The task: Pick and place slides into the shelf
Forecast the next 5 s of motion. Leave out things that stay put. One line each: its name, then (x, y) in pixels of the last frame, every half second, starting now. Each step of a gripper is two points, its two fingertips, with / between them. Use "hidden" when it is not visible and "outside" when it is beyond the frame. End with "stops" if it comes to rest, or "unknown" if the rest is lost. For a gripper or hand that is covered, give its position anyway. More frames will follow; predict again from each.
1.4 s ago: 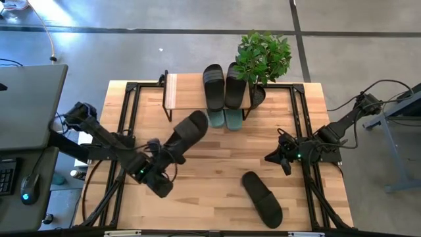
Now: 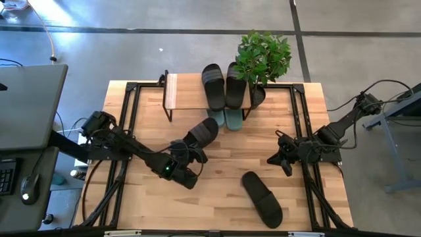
black slide with striped strap: (196, 138) (191, 147) (197, 148) (201, 150) (204, 153) (208, 155) (208, 155) (207, 155) (202, 155) (198, 155) (198, 155)
robot's left gripper: (201, 141)/(201, 141) (197, 146)/(197, 146) (203, 147)/(203, 147) (207, 149)/(208, 149) (209, 151)/(211, 151) (208, 154)/(212, 155) (207, 155)/(210, 157) (201, 156)/(202, 158) (195, 154)/(195, 155) (185, 153)/(185, 153) (164, 166)/(164, 167)
robot's right gripper: (267, 163)/(267, 162) (267, 163)/(267, 162) (268, 165)/(268, 164) (269, 167)/(269, 166) (270, 169)/(270, 168) (267, 165)/(267, 165) (250, 160)/(251, 159) (234, 157)/(234, 157) (223, 154)/(223, 154) (215, 146)/(215, 146) (214, 145)/(214, 145)

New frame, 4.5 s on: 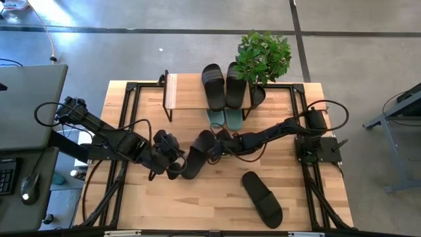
robot's left gripper: (185, 153)/(185, 153) (164, 166)/(164, 167) (173, 175)/(173, 175) (180, 171)/(180, 171) (188, 171)/(188, 171) (185, 174)/(185, 174) (195, 176)/(195, 176) (210, 172)/(210, 172) (204, 170)/(204, 170) (200, 168)/(200, 168) (199, 168)/(199, 168)
robot's right gripper: (215, 146)/(215, 146) (214, 145)/(214, 145) (214, 151)/(214, 151) (213, 150)/(213, 150) (210, 148)/(210, 148) (208, 146)/(208, 146) (216, 141)/(216, 141) (244, 147)/(244, 147) (275, 172)/(275, 172) (284, 186)/(284, 186) (283, 203)/(283, 203)

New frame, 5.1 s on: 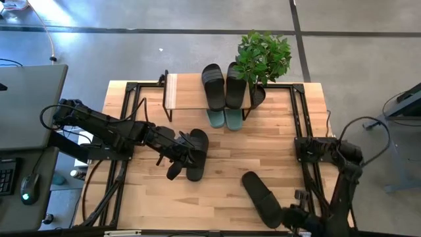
black slide sandal: (262, 199) (262, 199) (262, 199) (262, 199) (262, 199) (261, 194) (261, 190) stops
robot's left gripper: (199, 168)/(199, 168) (197, 168)/(197, 168) (194, 168)/(194, 169) (193, 168)/(193, 169) (193, 168)/(193, 169) (193, 168)/(193, 169) (193, 168)/(193, 169) (193, 168)/(193, 169) (192, 171)/(192, 171) stops
robot's right gripper: (283, 209)/(283, 209) (277, 224)/(278, 217) (273, 215)/(275, 209) (272, 214)/(274, 208) (272, 215)/(274, 208) (270, 208)/(272, 203) (273, 200)/(273, 200) (277, 218)/(278, 218) (260, 235)/(261, 234) (274, 217)/(275, 215) (279, 204)/(281, 201)

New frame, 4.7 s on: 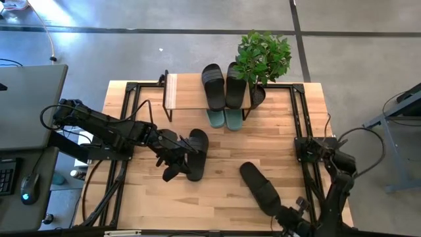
black slide sandal: (261, 189) (261, 189) (260, 188) (258, 184) (257, 179) (246, 194) (232, 207) (213, 204) (201, 193) (203, 196) (203, 196)
robot's left gripper: (191, 174)/(191, 174) (192, 172)/(192, 172) (192, 172)/(192, 172) (192, 172)/(192, 172) (192, 172)/(192, 172) (196, 176)/(196, 176) (183, 190)/(183, 190) (195, 178)/(195, 179) (179, 188)/(179, 189) stops
robot's right gripper: (280, 214)/(281, 212) (278, 204)/(280, 199) (271, 203)/(273, 194) (266, 196)/(267, 190) (266, 189)/(266, 188) (257, 197)/(257, 197) (241, 194)/(241, 194) (241, 183)/(241, 183) (239, 204)/(239, 204) (225, 216)/(225, 216) (218, 209)/(220, 205)

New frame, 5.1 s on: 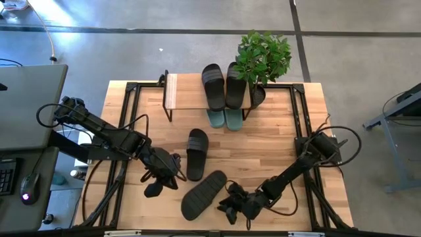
black slide sandal: (203, 196) (203, 196) (203, 196) (203, 196) (203, 196) (205, 196) (208, 198) (211, 199) (213, 201) (215, 191) (216, 179)
robot's left gripper: (177, 190)/(177, 190) (175, 189)/(175, 189) (167, 198)/(167, 198) (177, 209)/(178, 214) (179, 203)/(181, 210) (184, 204)/(186, 212) (190, 206)/(192, 213) (195, 210)/(195, 210) (198, 213)/(198, 213) (188, 209)/(188, 210) (187, 183)/(186, 185)
robot's right gripper: (217, 208)/(219, 204) (215, 208)/(217, 203) (219, 219)/(221, 214) (224, 228)/(225, 223) (227, 231)/(228, 226) (227, 229)/(228, 224) (226, 228)/(228, 223) (226, 226)/(227, 221) (229, 227)/(229, 223) (239, 208)/(239, 205) (240, 205)/(240, 202)

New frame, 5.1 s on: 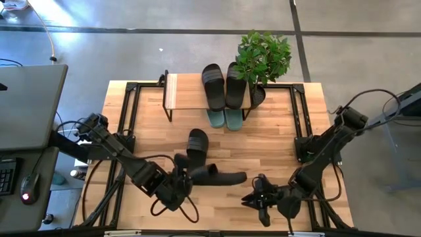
black slide sandal: (216, 176) (212, 187) (213, 187) (219, 184) (219, 184) (219, 184) (223, 181) (232, 169) (235, 164) (232, 160) (230, 159)
robot's left gripper: (189, 179)/(188, 181) (192, 179)/(191, 180) (191, 179)/(190, 180) (197, 176)/(197, 177) (197, 176)/(196, 178) (197, 177)/(196, 178) (197, 176)/(195, 180) (193, 172)/(191, 180) (189, 175)/(188, 181) (188, 177)/(187, 181) (187, 180)/(186, 183)
robot's right gripper: (242, 204)/(242, 201) (252, 200)/(252, 196) (253, 201)/(252, 194) (253, 202)/(252, 192) (248, 199)/(247, 190) (242, 198)/(242, 189) (242, 193)/(242, 191) (251, 177)/(251, 175) (248, 176)/(248, 175) (237, 175)/(237, 174) (237, 179)/(237, 177)

